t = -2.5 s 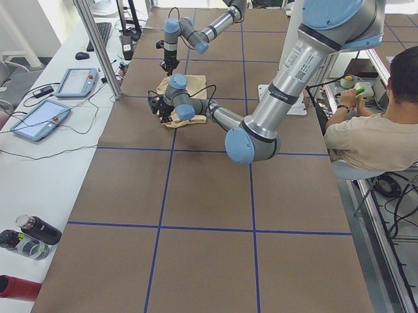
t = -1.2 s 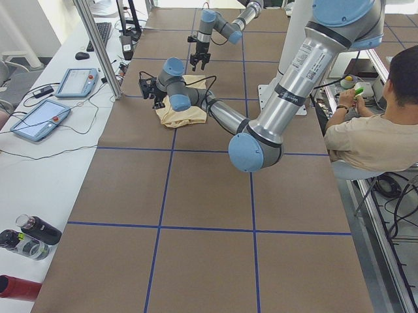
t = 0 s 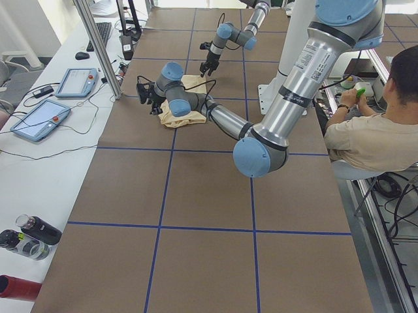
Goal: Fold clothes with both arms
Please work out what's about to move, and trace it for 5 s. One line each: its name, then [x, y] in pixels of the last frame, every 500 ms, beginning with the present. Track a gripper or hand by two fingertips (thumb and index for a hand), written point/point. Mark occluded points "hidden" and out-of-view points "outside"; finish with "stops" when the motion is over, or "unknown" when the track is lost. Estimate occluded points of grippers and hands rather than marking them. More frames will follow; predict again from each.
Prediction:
pale yellow shirt: [184, 100] [184, 100] [187, 100] [206, 92] [217, 88] stops
robot's left gripper: [151, 114]/[149, 105] [151, 116]/[149, 108] [151, 118]/[149, 109] [151, 117]/[149, 108] [156, 112]/[154, 103] [179, 103]/[176, 91] [210, 111]/[208, 101] [217, 115]/[216, 106] [217, 115]/[216, 109] [218, 116]/[217, 111] [217, 113]/[217, 113]
robot's right gripper: [202, 77]/[208, 75] [202, 77]/[205, 76] [202, 70]/[203, 70] [233, 68]/[233, 68] [257, 70]/[257, 69] [247, 69]/[254, 63] [222, 59]/[231, 55] [215, 61]/[224, 58] [213, 61]/[223, 57] stops

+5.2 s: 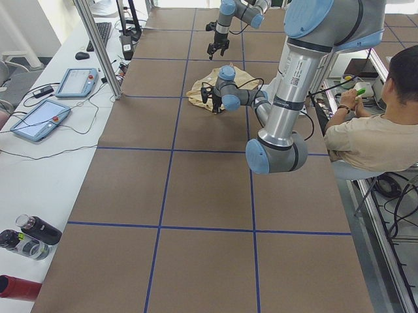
pale yellow shirt: [220, 89] [213, 93] [207, 97] [202, 101] stops
hand on the left: [357, 92]/[355, 89] [357, 92]/[355, 89] [357, 92]/[355, 89] [357, 92]/[355, 89] [358, 92]/[355, 89] [358, 92]/[355, 89] [357, 92]/[354, 89] [357, 92]/[354, 89] [356, 91]/[354, 88] [360, 89]/[361, 86] [361, 88]/[363, 85]
robot's left gripper: [213, 112]/[213, 112] [186, 109]/[186, 109] [163, 113]/[163, 112] [166, 112]/[166, 104] [180, 103]/[181, 97] [198, 107]/[200, 98] [200, 110]/[202, 100] stops
robot's right gripper: [211, 59]/[221, 56] [209, 58]/[220, 54] [208, 57]/[219, 54] [208, 59]/[218, 56] [218, 71]/[223, 65] [228, 78]/[224, 71] [227, 82]/[224, 79] [229, 87]/[226, 84] [230, 87]/[228, 84] [231, 87]/[229, 85] [230, 83]/[230, 83]

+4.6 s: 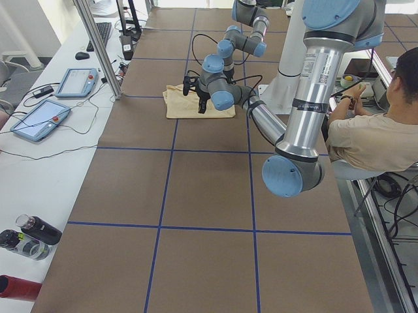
robot's right gripper: [231, 86]/[229, 85] [231, 81]/[231, 81] [236, 80]/[236, 80] [231, 81]/[230, 77] [226, 85]/[230, 78] [225, 83]/[233, 79] [224, 83]/[234, 81] [224, 83]/[234, 82] [228, 83]/[237, 83] stops

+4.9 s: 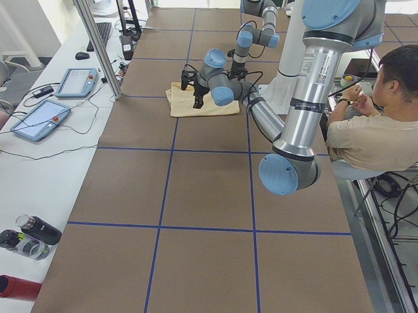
hand on the left: [359, 89]/[361, 85] [360, 89]/[362, 86] [361, 90]/[363, 87] [362, 90]/[363, 87] [361, 94]/[363, 91] [361, 98]/[364, 96] outside outside [361, 101]/[365, 100] stops
hand on the right: [355, 102]/[360, 96] [356, 102]/[360, 96] [356, 103]/[360, 97] [355, 105]/[360, 99] outside outside outside outside outside outside [366, 108]/[370, 102]

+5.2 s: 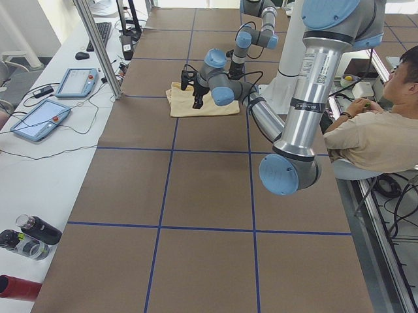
hand on the left: [365, 102]/[368, 100] [366, 102]/[369, 100] [365, 101]/[367, 98] [364, 99]/[366, 96] [363, 97]/[363, 93] [358, 94]/[358, 90] [355, 92]/[355, 89] stops
hand on the right: [366, 108]/[370, 102] [366, 108]/[370, 102] [365, 107]/[369, 101] [364, 106]/[368, 100] [362, 104]/[366, 98] [358, 100]/[362, 93] [356, 97]/[359, 90] [356, 95]/[357, 89] stops
robot's left gripper: [194, 108]/[194, 96] [195, 108]/[194, 96] [204, 103]/[200, 91] [208, 101]/[203, 88] [208, 101]/[203, 87] [208, 102]/[203, 88] [208, 102]/[203, 89] [208, 102]/[203, 89] [208, 103]/[203, 90] [215, 104]/[209, 91] [234, 106]/[227, 94]
robot's right gripper: [231, 84]/[232, 84] [231, 82]/[231, 82] [234, 80]/[234, 80] [238, 81]/[238, 81] [232, 82]/[238, 81] [232, 83]/[241, 82] [233, 84]/[241, 83] [235, 84]/[237, 84] stops

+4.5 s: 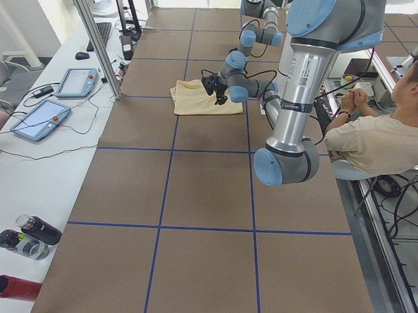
pale yellow shirt: [206, 98] [206, 98] [206, 98] [206, 98] [203, 97] [200, 97] [197, 97] [194, 97] [191, 97] stops
hand on the right: [354, 94]/[353, 89] [355, 93]/[354, 88] [356, 93]/[356, 87] [357, 92]/[357, 87] [357, 96]/[359, 91] [358, 101]/[361, 95] [358, 104]/[362, 98] stops
robot's left gripper: [215, 104]/[209, 91] [235, 106]/[227, 94] [242, 111]/[234, 102] [242, 112]/[236, 104] [239, 108]/[239, 108] [236, 93]/[235, 92] [216, 88]/[216, 88] [200, 89]/[200, 89] [184, 96]/[184, 96] [175, 102]/[175, 102] [172, 107]/[172, 106]
robot's right gripper: [234, 83]/[235, 83] [234, 83]/[235, 83] [234, 83]/[235, 83] [234, 83]/[235, 83] [234, 83]/[234, 83] [231, 77]/[231, 77] [219, 69]/[219, 69] [204, 69]/[205, 69] [189, 73]/[189, 73] [181, 79]/[181, 79] [178, 82]/[179, 82]

